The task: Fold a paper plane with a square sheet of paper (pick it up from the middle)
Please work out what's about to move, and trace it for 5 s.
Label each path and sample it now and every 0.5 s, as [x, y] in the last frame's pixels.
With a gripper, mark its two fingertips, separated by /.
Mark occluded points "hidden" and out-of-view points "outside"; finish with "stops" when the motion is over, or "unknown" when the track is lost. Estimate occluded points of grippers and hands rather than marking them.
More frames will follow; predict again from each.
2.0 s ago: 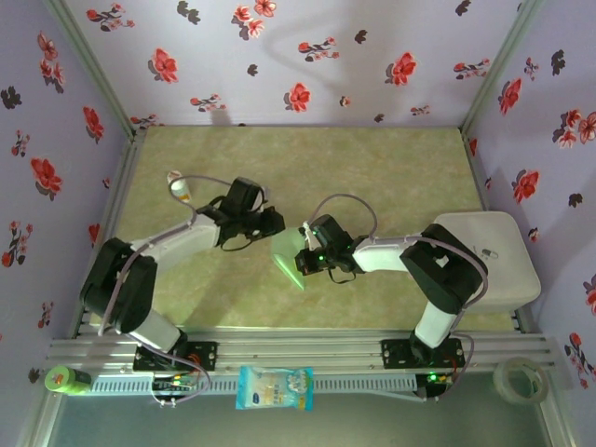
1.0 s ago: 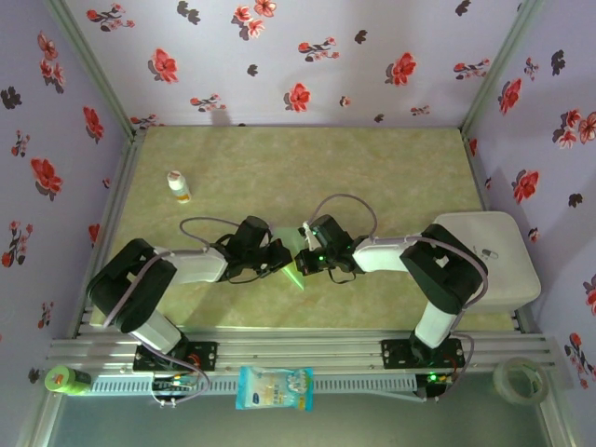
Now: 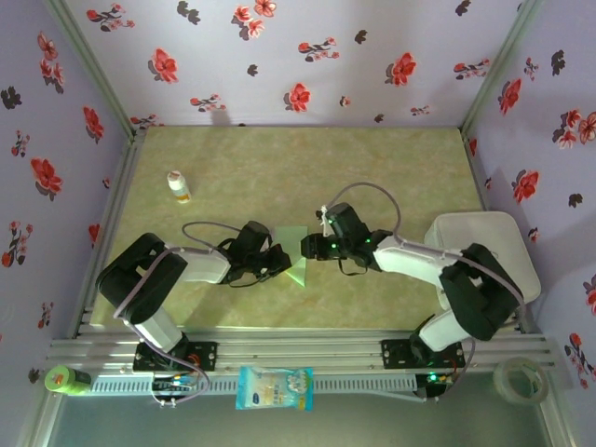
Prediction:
robot's right gripper: [303, 248]/[312, 248] [292, 277]/[292, 277] [291, 278]/[291, 278] [299, 288]/[299, 288] [292, 275]/[292, 275] [294, 281]/[294, 281] [308, 295]/[308, 295] [303, 274]/[303, 274] stops

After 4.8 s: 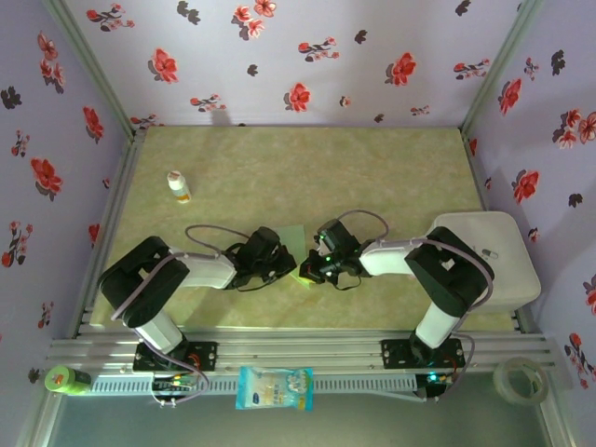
robot's left gripper: [295, 264]/[295, 264] [281, 256]/[281, 256] [270, 252]/[270, 252] [281, 242]/[281, 242] [285, 256]/[285, 256] [285, 256]/[285, 256] [285, 256]/[285, 256] [285, 256]/[285, 256] [285, 256]/[285, 256] [287, 255]/[287, 255] [296, 250]/[297, 250]
robot's right gripper: [301, 276]/[301, 276] [301, 276]/[301, 276] [300, 275]/[301, 275] [301, 276]/[302, 276] [303, 276]/[303, 276] [288, 270]/[288, 270] [291, 273]/[291, 273] [306, 283]/[306, 283] [285, 268]/[285, 268] [301, 281]/[302, 281] [327, 259]/[335, 262]

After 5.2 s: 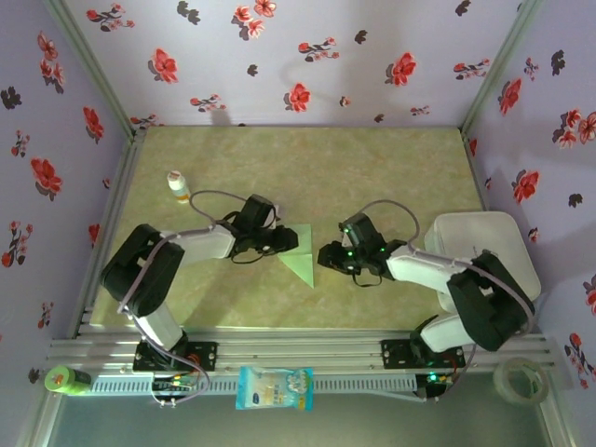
robot's left gripper: [291, 245]/[298, 243] [271, 248]/[280, 243] [276, 250]/[283, 245] [278, 249]/[283, 246] [282, 244]/[285, 241] [281, 243]/[281, 243] [277, 240]/[277, 240] [278, 241]/[278, 241] [281, 240]/[282, 239] stops
robot's right gripper: [320, 259]/[328, 262] [310, 253]/[317, 256] [311, 254]/[316, 256] [311, 255]/[316, 257] [313, 257]/[319, 259] [319, 254]/[327, 256] [324, 246]/[333, 248] [320, 252]/[329, 252] [303, 267]/[313, 261] [296, 270]/[306, 262] [295, 267]/[303, 261]

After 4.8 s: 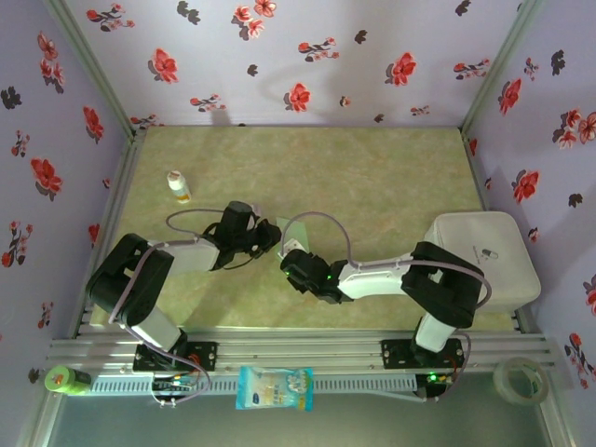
green folded paper: [293, 247] [293, 247] [293, 247] [292, 247] [290, 248] [288, 250] [282, 249] stops
robot's left gripper: [283, 237]/[284, 236] [283, 237]/[284, 236] [284, 236]/[284, 236] [284, 236]/[284, 236] [281, 238]/[285, 235] [267, 236]/[276, 227] [266, 237]/[273, 231] [268, 235]/[272, 232] [271, 239]/[273, 237] [277, 239]/[279, 238] [283, 238]/[283, 238]
robot's right gripper: [296, 269]/[305, 261] [297, 266]/[302, 261] [298, 265]/[303, 261] [300, 265]/[303, 262] [301, 263]/[301, 263] [298, 262]/[298, 262] [295, 263]/[295, 263] [292, 259]/[292, 259] stops

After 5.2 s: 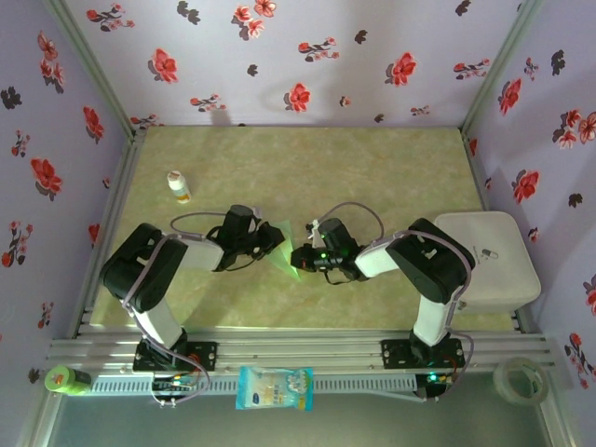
robot's left gripper: [284, 239]/[285, 238] [285, 239]/[287, 238] [285, 241]/[287, 240] [283, 241]/[287, 237] [275, 247]/[275, 247] [275, 248]/[275, 248] [275, 250]/[275, 250] [281, 242]/[281, 242] [289, 243]/[289, 242] stops

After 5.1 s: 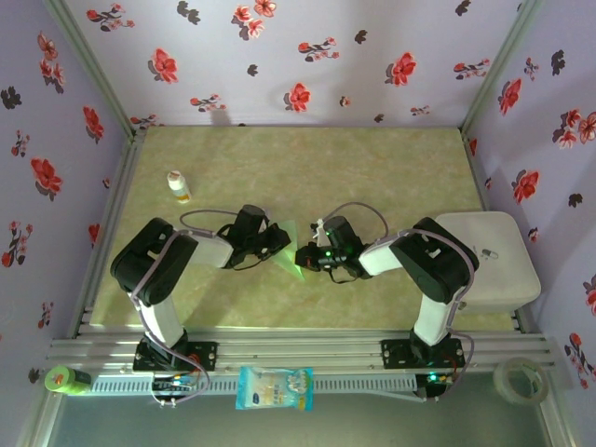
robot's right gripper: [295, 260]/[295, 260] [293, 260]/[295, 260] [296, 264]/[298, 265] [297, 266]/[299, 267] [298, 268]/[299, 269] [299, 271]/[299, 271] [301, 275]/[301, 275] [303, 278]/[303, 278] [303, 278]/[308, 280] [297, 261]/[297, 261] [291, 260]/[291, 260]

